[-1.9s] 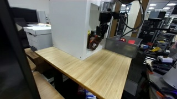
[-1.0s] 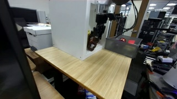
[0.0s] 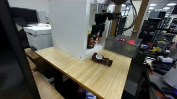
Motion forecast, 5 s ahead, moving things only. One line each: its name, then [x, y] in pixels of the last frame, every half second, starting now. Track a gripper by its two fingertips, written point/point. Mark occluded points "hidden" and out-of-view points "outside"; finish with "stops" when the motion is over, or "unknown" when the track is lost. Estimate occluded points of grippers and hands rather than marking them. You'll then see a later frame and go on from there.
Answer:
gripper: [100, 37]/[95, 40] [101, 37]/[96, 40] [104, 41]/[99, 44] [108, 45]/[104, 50] [111, 48]/[108, 55] [111, 50]/[109, 57] [109, 51]/[107, 58] [107, 53]/[106, 61] [109, 55]/[107, 63] [111, 56]/[109, 63] [113, 58]/[112, 66]

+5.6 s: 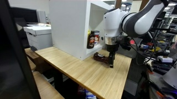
brown bear-shaped honey bottle: [103, 59] [102, 58] [102, 57] [102, 55] [102, 50] [103, 45] [102, 44] [101, 43] [101, 42] [101, 42] [99, 42]
gripper: [113, 59]/[112, 67] [112, 62]/[111, 66] [112, 64]/[112, 66] [112, 62]/[112, 62] [112, 56]/[111, 56] [111, 52]/[111, 52] [112, 50]/[112, 50] [111, 47]/[111, 47] [111, 47]/[111, 47] [111, 48]/[111, 48] [110, 48]/[110, 48]

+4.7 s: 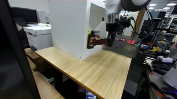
brown bear-shaped honey bottle: [101, 42] [99, 42] [97, 43] [95, 45] [95, 45] [95, 46] [95, 47] [95, 47] [95, 48] [98, 52] [105, 57]
gripper: [111, 48]/[111, 48] [109, 48]/[109, 48] [106, 50]/[106, 50] [104, 51]/[104, 51] [104, 51]/[104, 51] [104, 51]/[104, 52] [104, 52]/[104, 52] [104, 52]/[104, 52] [104, 51]/[103, 52] [104, 49]/[102, 52] [103, 48]/[101, 51]

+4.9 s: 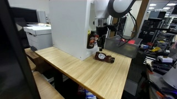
gripper: [102, 49]/[101, 51] [104, 47]/[101, 52] [109, 51]/[107, 57] [114, 52]/[112, 59] [116, 54]/[114, 62] [114, 56]/[112, 63] [115, 58]/[114, 66] [115, 58]/[114, 66] [115, 58]/[113, 66] [114, 58]/[113, 66] [114, 59]/[111, 66]

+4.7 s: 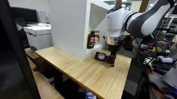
brown bear-shaped honey bottle: [105, 57] [104, 58] [104, 58] [103, 58] [103, 57] [102, 53] [105, 51] [107, 50] [109, 50] [109, 55] [109, 55]
gripper: [114, 58]/[112, 66] [114, 60]/[111, 67] [114, 62]/[111, 67] [113, 64]/[111, 67] [112, 65]/[112, 65] [112, 60]/[112, 61] [115, 59]/[115, 59] [119, 56]/[119, 56] [122, 55]/[122, 55] [123, 58]/[123, 58] [123, 60]/[123, 60]

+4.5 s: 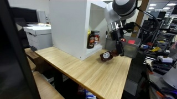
brown bear-shaped honey bottle: [110, 55] [109, 55] [109, 55] [108, 55] [108, 55] [108, 55] [109, 57] [110, 61] stops
gripper: [123, 59]/[123, 59] [123, 60]/[123, 60] [122, 60]/[122, 60] [122, 58]/[122, 58] [123, 57]/[122, 57] [121, 56]/[121, 56] [122, 55]/[120, 55] [120, 54]/[117, 54] [119, 53]/[116, 53] [119, 53]/[116, 53] [120, 56]/[117, 57]

